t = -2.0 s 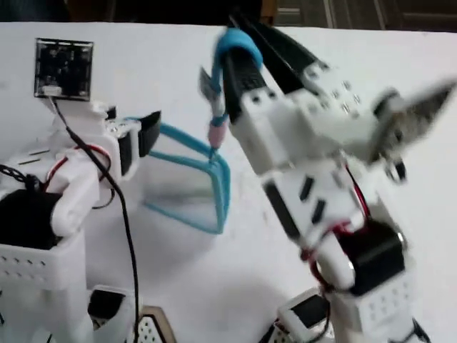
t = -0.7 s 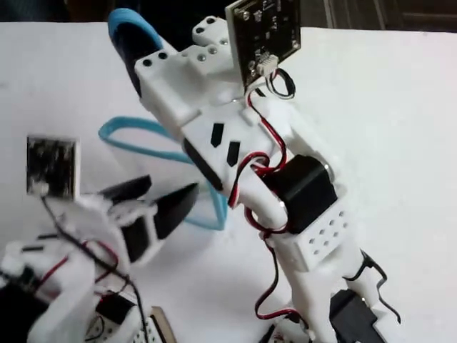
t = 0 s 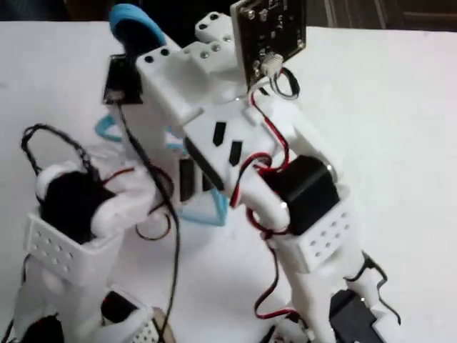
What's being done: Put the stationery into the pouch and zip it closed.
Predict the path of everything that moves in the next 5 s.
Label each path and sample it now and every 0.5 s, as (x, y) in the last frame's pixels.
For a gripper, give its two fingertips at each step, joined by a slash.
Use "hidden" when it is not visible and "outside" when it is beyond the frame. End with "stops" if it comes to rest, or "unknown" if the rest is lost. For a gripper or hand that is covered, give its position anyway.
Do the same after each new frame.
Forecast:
clear zip pouch with blue trim: (173, 172) (163, 164) (197, 177) (201, 186) (190, 182) (202, 161) (194, 166) (187, 165) (207, 190) (211, 190) (170, 152)
left gripper: (182, 161)/(221, 171) (144, 168)/(190, 166) (101, 162)/(139, 154) (126, 139)/(160, 135) (126, 125)/(161, 116) (109, 142)/(142, 135) (80, 159)/(120, 149) (70, 157)/(113, 150) (75, 150)/(116, 144) stops
right gripper: (118, 6)/(129, 0) (165, 0)/(176, 0) (176, 0)/(188, 0) (171, 0)/(183, 0) (169, 0)/(180, 0) (148, 0)/(158, 0) (147, 0)/(158, 0) (155, 0)/(167, 0) (190, 0)/(203, 0) (163, 0)/(177, 0) (137, 0)/(149, 0)

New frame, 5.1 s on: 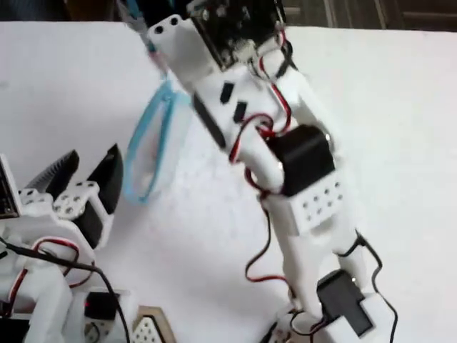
clear zip pouch with blue trim: (160, 143) (193, 130) (172, 152) (170, 164) (169, 166) (169, 167) (165, 172) (155, 181) (146, 172) (139, 139) (138, 128)
left gripper: (76, 149)/(116, 143) (84, 167)/(127, 165) (136, 158)/(173, 160) (119, 159)/(155, 159) (108, 181)/(148, 182) (123, 192)/(166, 195) (142, 173)/(182, 174) (132, 168)/(164, 171) (117, 156)/(144, 159) (126, 126)/(151, 131) (132, 117)/(157, 123)
right gripper: (132, 0)/(144, 0) (146, 0)/(158, 0) (129, 0)/(141, 0) (113, 30)/(124, 22) (111, 31)/(121, 23) (109, 32)/(119, 23) (105, 32)/(115, 25) (117, 27)/(127, 21) (147, 18)/(158, 11) (172, 9)/(182, 3) (181, 21)/(194, 15)

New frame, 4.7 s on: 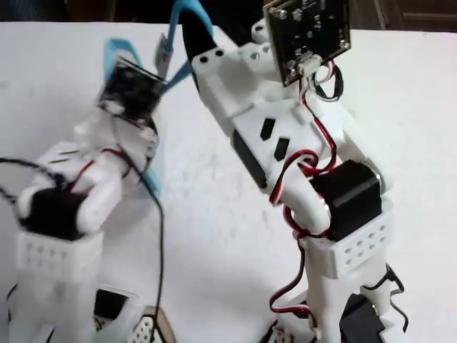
clear zip pouch with blue trim: (136, 125) (139, 130) (170, 137) (190, 136) (186, 130) (173, 120) (163, 118) (155, 137) (148, 161) (140, 161) (131, 161)
left gripper: (130, 114)/(154, 120) (133, 119)/(159, 125) (119, 134)/(162, 139) (130, 160)/(172, 168) (158, 162)/(197, 170) (163, 140)/(187, 151) (156, 132)/(168, 135) (148, 144)/(157, 147) (139, 161)/(148, 165) (126, 171)/(135, 174) (113, 182)/(122, 184)
right gripper: (181, 6)/(192, 0) (181, 31)/(195, 26) (180, 26)/(194, 21) (152, 16)/(165, 9) (133, 9)/(145, 1) (116, 2)/(128, 0) (113, 0)/(125, 0) (146, 0)/(157, 0) (187, 0)/(198, 0) (204, 0)/(215, 0) (221, 0)/(231, 0)

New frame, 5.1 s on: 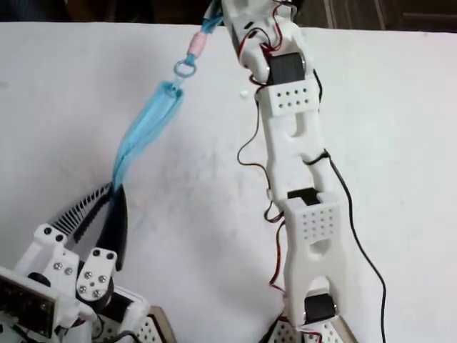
clear zip pouch with blue trim: (131, 161) (121, 153) (136, 149) (166, 138) (195, 140) (211, 184) stops
left gripper: (113, 182)/(122, 184) (104, 164)/(112, 165) (133, 127)/(141, 131) (177, 119)/(184, 122) (184, 116)/(198, 118) (144, 132)/(169, 136) (131, 174)/(139, 177) (126, 206)/(134, 208) (126, 213)/(134, 215) (126, 220)/(134, 222) (126, 225)/(134, 227)
right gripper: (224, 0)/(234, 0) (210, 11)/(222, 4) (215, 27)/(241, 21) (255, 47)/(288, 40) (280, 99)/(318, 90) (282, 172)/(308, 164) (274, 209)/(286, 204) (272, 232)/(281, 229) (272, 235)/(281, 232) (273, 237)/(281, 235) (273, 239)/(281, 237)

